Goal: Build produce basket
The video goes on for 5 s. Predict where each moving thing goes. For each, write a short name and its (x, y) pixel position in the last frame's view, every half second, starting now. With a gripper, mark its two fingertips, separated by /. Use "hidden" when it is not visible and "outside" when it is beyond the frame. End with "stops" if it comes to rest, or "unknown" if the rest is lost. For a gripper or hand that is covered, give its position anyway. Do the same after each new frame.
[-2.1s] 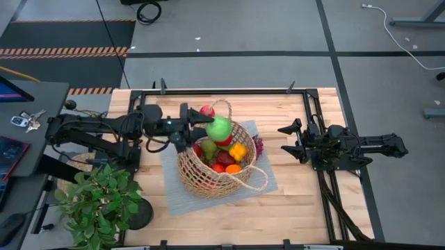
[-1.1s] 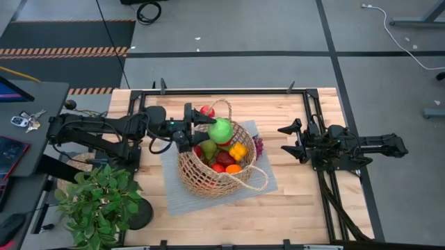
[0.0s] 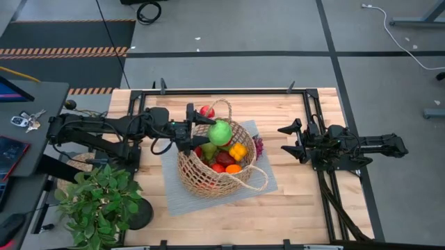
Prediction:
green apple: (220, 133) (220, 133) (219, 133) (219, 131) (219, 127) (218, 122) (219, 126) (220, 132) (232, 145) (228, 148) (217, 149)
robot's left gripper: (216, 122)/(214, 138) (216, 122)/(214, 138) (215, 121)/(214, 139) (214, 122)/(215, 140) (212, 121)/(216, 131) (212, 121)/(216, 126) (212, 122)/(216, 126) (215, 130)/(216, 136) (226, 140)/(230, 150) (223, 141)/(224, 156) (221, 131)/(225, 149)

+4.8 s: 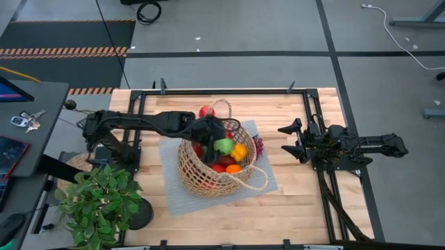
green apple: (222, 144) (208, 156) stops
red apple: (207, 113) (207, 113) (207, 113) (207, 113) (207, 113) (207, 113) (206, 113) (206, 113) (205, 113) (213, 102) (226, 85)
robot's left gripper: (221, 136)/(224, 153) (219, 122)/(223, 141) (197, 107)/(205, 123) (177, 96)/(190, 105) (187, 102)/(198, 106) (197, 105)/(207, 110) (200, 108)/(210, 116) (200, 110)/(208, 116) (200, 110)/(207, 116) (203, 105)/(210, 111) (219, 80)/(224, 89)

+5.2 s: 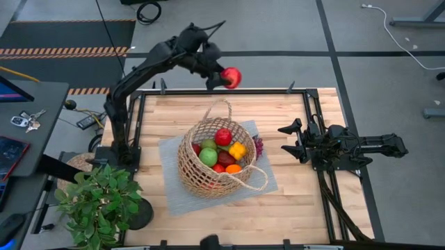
red apple: (231, 78) (246, 108) (250, 126) (250, 126) (250, 126) (250, 120) (240, 123) (224, 135) (223, 143) (224, 147) (224, 148)
robot's left gripper: (226, 74)/(230, 84) (246, 105)/(242, 120) (252, 115)/(243, 132) (251, 119)/(239, 126) (250, 113)/(242, 127) (250, 115)/(245, 134) (243, 108)/(245, 122) (215, 131)/(218, 146) (220, 131)/(222, 148) (220, 121)/(223, 139) (218, 119)/(223, 137)

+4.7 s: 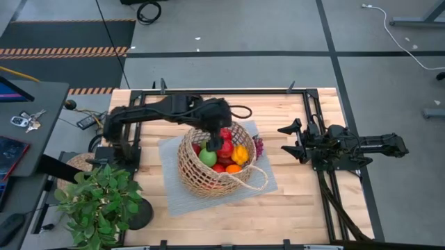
purple grape bunch: (256, 148) (256, 148) (256, 148) (256, 148) (256, 148) (256, 148) (256, 148) (254, 148) (252, 147) (252, 142) (259, 123)
robot's left gripper: (222, 119)/(225, 138) (212, 113)/(218, 130) (186, 104)/(194, 118) (177, 113)/(182, 129) (167, 118)/(171, 134) (169, 126)/(171, 141) (173, 134)/(173, 148) stops
robot's right gripper: (281, 146)/(277, 130) (281, 146)/(277, 130) (280, 146)/(276, 130) (280, 146)/(276, 130) (286, 141)/(281, 125) (266, 134)/(271, 121) (260, 150)/(263, 136) (254, 158)/(255, 142) (246, 157)/(248, 142) (249, 150)/(250, 140) (252, 132)/(256, 123)

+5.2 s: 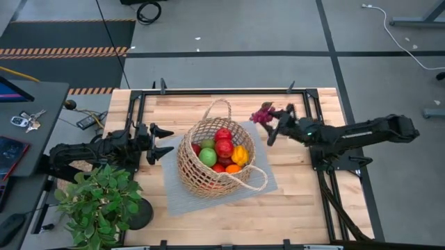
purple grape bunch: (262, 115) (286, 107) (299, 110) (285, 114) (242, 127) (234, 134) (226, 142) (227, 148) (230, 154) (233, 160) (234, 161)
robot's right gripper: (257, 121)/(262, 112) (286, 112)/(284, 103) (307, 113)/(300, 103) (296, 119)/(288, 108) (239, 134)/(239, 122) (227, 153)/(225, 140) (223, 154)/(221, 142) (224, 153)/(221, 140) (227, 151)/(225, 137) (242, 142)/(242, 122) (267, 144)/(265, 125)

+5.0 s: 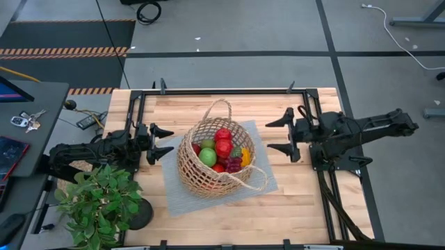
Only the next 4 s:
robot's left gripper: (173, 133)/(173, 146) (173, 133)/(173, 146) (174, 142)/(170, 160) stops
robot's right gripper: (267, 144)/(265, 125) (276, 152)/(272, 135) (278, 147)/(275, 132) (273, 156)/(271, 144) stops

